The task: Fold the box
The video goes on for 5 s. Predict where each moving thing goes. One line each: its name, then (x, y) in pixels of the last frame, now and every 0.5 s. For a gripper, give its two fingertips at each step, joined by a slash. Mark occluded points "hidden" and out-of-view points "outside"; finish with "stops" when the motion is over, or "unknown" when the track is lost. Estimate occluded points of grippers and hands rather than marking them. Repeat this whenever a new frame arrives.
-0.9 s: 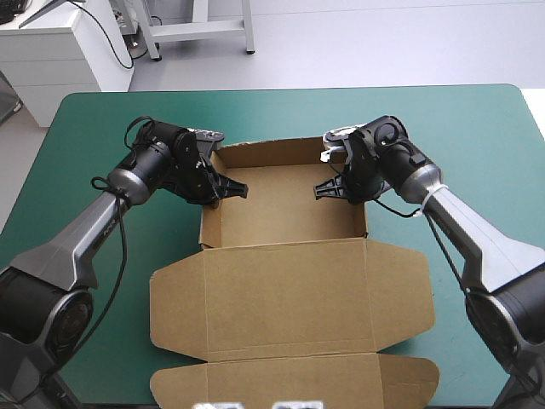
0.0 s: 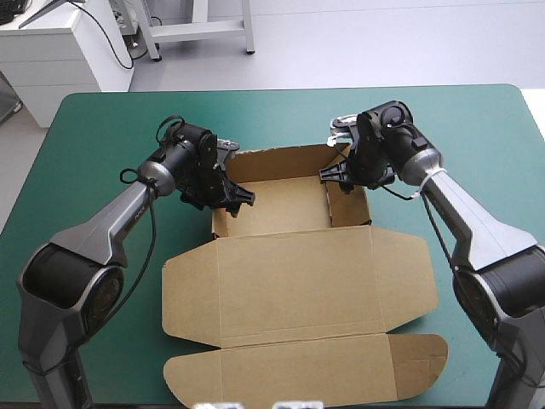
open cardboard box: (298, 268) (298, 268) (298, 268) (298, 268) (299, 268) (340, 251) (425, 232) (485, 247) (492, 247) stops
left gripper: (209, 210)/(235, 216) (176, 175)/(197, 180) (143, 139)/(160, 144) (108, 172)/(122, 177) (92, 291)/(103, 295) (97, 337)/(107, 340) (99, 337)/(109, 341) (105, 339)/(114, 343) (106, 336)/(116, 340) stops
right gripper: (346, 192)/(371, 188) (347, 190)/(372, 187) (348, 189)/(372, 186) (349, 193)/(367, 191) (352, 200)/(360, 198) (403, 186)/(411, 185) (479, 167)/(487, 167) outside outside (514, 256)/(521, 253) (467, 309)/(478, 306)

